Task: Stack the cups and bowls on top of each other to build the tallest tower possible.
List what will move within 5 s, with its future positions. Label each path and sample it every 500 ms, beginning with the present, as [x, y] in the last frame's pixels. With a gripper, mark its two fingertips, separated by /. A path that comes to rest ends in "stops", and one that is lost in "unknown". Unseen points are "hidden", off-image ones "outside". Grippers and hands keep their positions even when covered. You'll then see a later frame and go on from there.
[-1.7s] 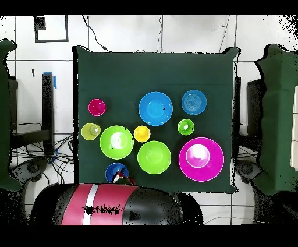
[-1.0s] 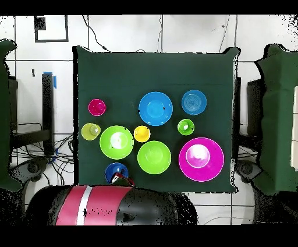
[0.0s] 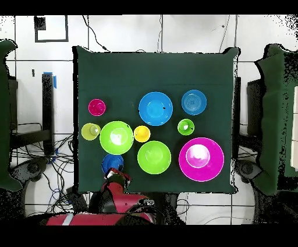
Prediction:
small dark blue bowl: [113, 165] [112, 168] [112, 168] [118, 155] [119, 149] [122, 145] [125, 136] [128, 125] [129, 120] [133, 120] [142, 119]
gripper: [123, 166]/[123, 166] [121, 171]/[121, 171] [121, 172]/[121, 172] [129, 159]/[129, 159] [129, 151]/[129, 151] [132, 148]/[132, 148] [136, 139]/[136, 139] [138, 125]/[138, 125] [140, 121]/[140, 121] [144, 121]/[144, 121] [156, 119]/[156, 119]

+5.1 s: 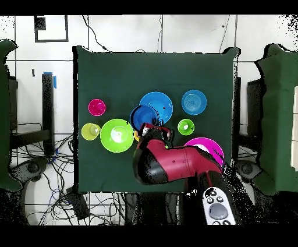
small dark blue bowl: [144, 118] [139, 118] [137, 119] [138, 118] [139, 118] [135, 120] [131, 123] [132, 122] [134, 119] [134, 119] [131, 122]
gripper: [156, 119]/[156, 119] [154, 117]/[154, 117] [145, 118]/[145, 118] [148, 119]/[148, 119] [150, 117]/[150, 117] [146, 119]/[146, 119] [142, 122]/[142, 122] [142, 123]/[142, 123] [145, 120]/[145, 120] [146, 119]/[146, 119] [143, 122]/[143, 122]

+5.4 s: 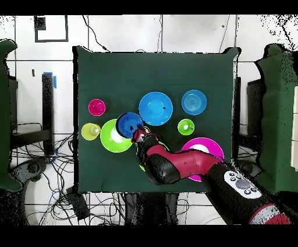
small dark blue bowl: [130, 125] [136, 129] [139, 132] [132, 136] [127, 139] [132, 136] [141, 131] [145, 125] [143, 123] [141, 125] [141, 126]
gripper: [140, 125]/[140, 125] [146, 130]/[146, 130] [150, 132]/[150, 132] [142, 137]/[142, 137] [136, 137]/[136, 137] [142, 135]/[142, 135] [151, 131]/[151, 131] [157, 123]/[157, 123] [154, 123]/[154, 123] [151, 124]/[151, 124] [151, 125]/[151, 125]

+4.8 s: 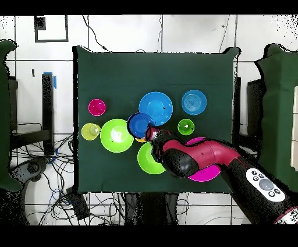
small dark blue bowl: [141, 125] [142, 126] [143, 126] [144, 127] [144, 130] [143, 132] [141, 137] [139, 140] [141, 140] [144, 140] [139, 140]
gripper: [151, 124]/[151, 124] [151, 125]/[151, 125] [152, 125]/[152, 125] [153, 126]/[153, 126] [154, 129]/[154, 129] [153, 131]/[153, 131] [150, 136]/[150, 136] [147, 139]/[147, 139] [151, 139]/[151, 139] [153, 139]/[153, 139] [149, 139]/[149, 139]

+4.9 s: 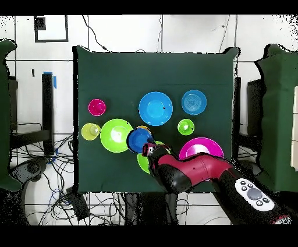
small dark blue bowl: [140, 140] [136, 140] [138, 138] [140, 134] [140, 133] [138, 132] [138, 129] [138, 126] [139, 124] [142, 123] [142, 123]
gripper: [150, 139]/[150, 139] [146, 138]/[146, 138] [148, 137]/[148, 137] [150, 133]/[150, 133] [150, 131]/[150, 131] [148, 130]/[148, 130] [149, 128]/[149, 128] [148, 125]/[148, 125] [149, 123]/[149, 123] [153, 122]/[153, 122] [152, 122]/[152, 122]

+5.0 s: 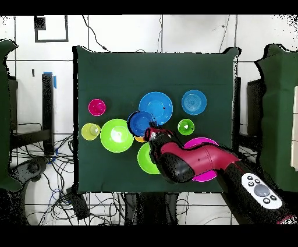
small dark blue bowl: [142, 123] [140, 127] [141, 127] [143, 126] [144, 125] [146, 126] [146, 126] [146, 127] [145, 129] [144, 132] [143, 134]
gripper: [152, 122]/[152, 122] [151, 125]/[151, 125] [150, 127]/[150, 127] [153, 125]/[153, 125] [154, 124]/[154, 124] [156, 124]/[156, 124] [157, 124]/[157, 124] [157, 125]/[157, 125] [155, 127]/[155, 127] [154, 131]/[154, 131] [152, 133]/[152, 133]

